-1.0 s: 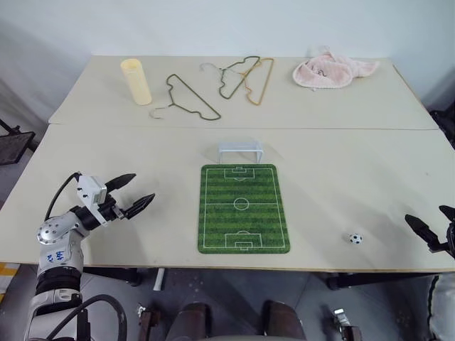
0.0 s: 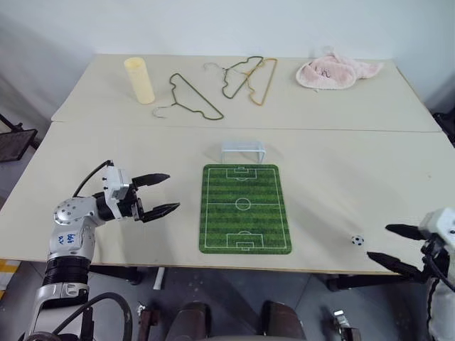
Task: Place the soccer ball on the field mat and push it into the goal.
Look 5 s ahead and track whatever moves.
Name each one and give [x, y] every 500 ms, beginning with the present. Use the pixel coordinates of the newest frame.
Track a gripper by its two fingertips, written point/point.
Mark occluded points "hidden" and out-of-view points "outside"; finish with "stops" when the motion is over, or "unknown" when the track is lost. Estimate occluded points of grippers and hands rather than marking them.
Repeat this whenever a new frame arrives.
small black and white soccer ball: [357, 240] [358, 240] [360, 240] [304, 224] [255, 234] [240, 235] [239, 240] [245, 242] [243, 242] [237, 227] [229, 153]
left gripper: [170, 176]/[180, 204] [172, 176]/[182, 205] [172, 177]/[183, 206] [179, 191]/[184, 223] [161, 203]/[165, 237] [151, 203]/[157, 239] [154, 201]/[161, 235] [161, 192]/[168, 227] [164, 192]/[171, 227] [163, 195]/[169, 229] [166, 178]/[173, 212]
right gripper: [385, 227]/[367, 253] [365, 229]/[354, 250] [352, 232]/[348, 245] [295, 217]/[295, 230] [244, 229]/[246, 242] [228, 231]/[231, 244] [225, 231]/[230, 256] [225, 220]/[230, 242] [243, 252]/[244, 256] [234, 234]/[234, 237] [257, 160]/[257, 163]

